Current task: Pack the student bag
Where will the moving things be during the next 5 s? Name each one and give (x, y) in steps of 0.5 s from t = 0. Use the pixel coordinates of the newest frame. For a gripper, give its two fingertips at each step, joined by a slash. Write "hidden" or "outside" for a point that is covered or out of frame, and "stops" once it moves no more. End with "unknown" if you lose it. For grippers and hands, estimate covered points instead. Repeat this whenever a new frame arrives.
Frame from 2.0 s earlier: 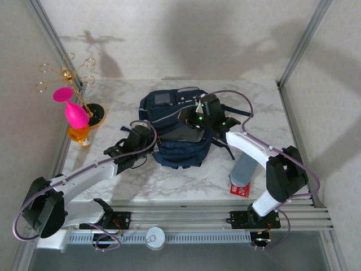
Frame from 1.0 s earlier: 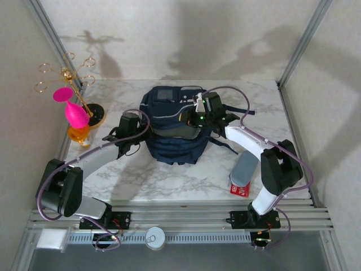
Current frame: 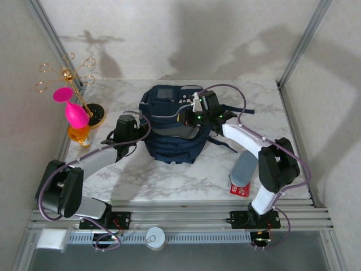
navy blue backpack: (176, 123) (177, 123) (177, 123) (177, 123) (177, 123) (177, 123) (177, 123) (177, 123) (178, 123) (186, 123) (193, 121)
light blue oblong case: (244, 169) (244, 169) (243, 169) (235, 167) (228, 159) (229, 155) (228, 149) (222, 135) (220, 130) (233, 128) (246, 128)
robot's left gripper: (145, 126)/(146, 126) (136, 139)/(146, 136) (179, 156)/(190, 154) (197, 160)/(208, 159) (212, 159)/(221, 158) (212, 161)/(220, 160) (204, 152)/(215, 152) (143, 128)/(157, 120) (144, 133)/(158, 125) (185, 146)/(200, 140) (185, 137)/(199, 139)
robot's right gripper: (179, 119)/(180, 120) (201, 130)/(214, 134) (254, 144)/(267, 161) (230, 154)/(242, 168) (229, 155)/(236, 164) (230, 155)/(232, 157) (235, 147)/(236, 148) (230, 133)/(231, 133) (224, 129)/(224, 130) (239, 127)/(240, 128) (251, 127)/(252, 128)

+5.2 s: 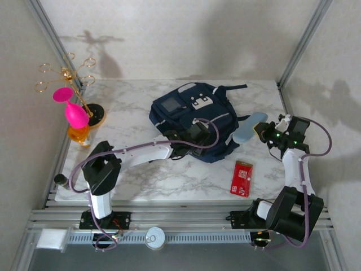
navy blue backpack: (195, 120) (195, 120) (195, 120) (195, 120) (194, 119) (193, 121) (191, 127) (190, 129) (189, 129) (186, 128) (182, 127)
light blue oblong case: (250, 128) (252, 127) (254, 127) (254, 128) (248, 129) (238, 129) hidden hidden hidden hidden hidden
robot's left gripper: (190, 139)/(203, 146) (195, 134)/(210, 145) (197, 131)/(211, 146) (199, 127)/(209, 137) (210, 133)/(210, 133) (200, 115)/(200, 115) (190, 119)/(191, 120) (189, 119)/(190, 119) (189, 119)/(190, 119) (189, 134)/(199, 136) (160, 131)/(177, 127)
robot's right gripper: (254, 127)/(254, 128) (256, 127)/(256, 128) (257, 128)/(257, 129) (256, 128)/(257, 129) (256, 128)/(257, 129) (226, 126)/(227, 128) (195, 118)/(198, 122) (208, 116)/(212, 121) (199, 120)/(200, 121) (236, 123)/(243, 130) (221, 138)/(230, 148)

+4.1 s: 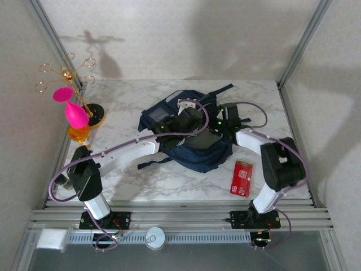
navy blue backpack: (189, 129) (185, 128) (182, 126) (179, 125) (182, 124) (184, 123) (189, 122) stops
robot's left gripper: (190, 120)/(190, 120) (181, 134)/(193, 135) (160, 131)/(176, 126) (190, 141)/(204, 137) (151, 122)/(166, 114) (152, 134)/(161, 129) (170, 145)/(179, 140) (169, 139)/(176, 132) (177, 137)/(179, 130) (179, 133)/(179, 133) (180, 132)/(180, 132)
robot's right gripper: (202, 121)/(204, 123) (236, 128)/(244, 137) (219, 139)/(228, 148) (212, 133)/(218, 140) (220, 119)/(230, 126) (193, 136)/(206, 140) (202, 122)/(213, 128) (198, 128)/(203, 132) (198, 125)/(201, 128) (212, 128)/(222, 134) (196, 150)/(205, 151)

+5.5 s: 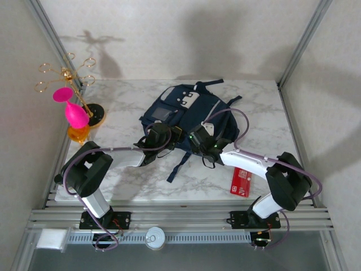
navy blue backpack: (190, 119) (190, 118) (186, 118) (182, 118) (182, 117) (175, 117) (168, 118) (168, 118) (169, 119) (171, 119) (173, 119)
robot's left gripper: (180, 131)/(180, 131) (180, 130)/(180, 130) (168, 124)/(168, 124) (160, 134)/(164, 126) (186, 140)/(189, 133) (185, 136)/(185, 136) (160, 136)/(160, 136) (168, 137)/(168, 137) (169, 138)/(169, 138) (174, 135)/(174, 135) (181, 135)/(181, 135)
robot's right gripper: (196, 143)/(201, 144) (199, 141)/(200, 141) (204, 141)/(204, 141) (193, 143)/(193, 143) (193, 143)/(193, 143) (195, 143)/(196, 143) (194, 143)/(194, 143) (171, 145)/(181, 145) (174, 142)/(185, 143) (188, 139)/(199, 141) (182, 143)/(196, 144)

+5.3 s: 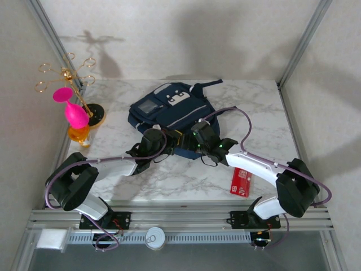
navy blue backpack: (175, 119) (175, 119) (175, 119) (175, 119) (175, 119) (174, 119) (174, 119) (174, 119) (172, 119) (167, 120) (165, 120)
robot's left gripper: (181, 134)/(181, 134) (182, 134)/(182, 134) (182, 134)/(182, 134) (183, 134)/(183, 134) (182, 134)/(182, 134) (180, 134)/(180, 134) (180, 135)/(180, 135) (180, 135)/(180, 135) (174, 135)/(174, 135) (154, 135)/(154, 135) (148, 143)/(152, 136)
robot's right gripper: (183, 141)/(197, 143) (197, 143)/(206, 143) (188, 145)/(194, 144) (185, 142)/(190, 142) (188, 142)/(190, 142) (189, 141)/(193, 141) (190, 144)/(196, 143) (187, 143)/(190, 143) (194, 141)/(195, 140) (185, 145)/(186, 144) (176, 145)/(177, 145)

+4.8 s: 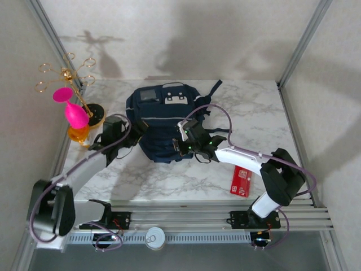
navy blue backpack: (165, 120) (165, 120) (161, 121) (156, 123) (158, 123) (159, 123) (159, 123) (159, 123) (158, 123) (158, 124) (158, 127)
robot's left gripper: (142, 133)/(147, 126) (160, 147)/(163, 138) (149, 138)/(149, 138) (138, 141)/(140, 137) (145, 141)/(148, 136) (145, 141)/(147, 137) (145, 142)/(147, 137) (162, 146)/(164, 139) (166, 141)/(167, 140) (161, 142)/(161, 142) (154, 146)/(154, 146)
robot's right gripper: (176, 145)/(177, 145) (176, 145)/(177, 145) (187, 139)/(187, 139) (179, 133)/(181, 132) (171, 141)/(177, 138) (170, 150)/(175, 147) (172, 148)/(174, 147) (175, 147)/(175, 147) (176, 146)/(177, 146) (184, 138)/(184, 138) (190, 132)/(190, 132)

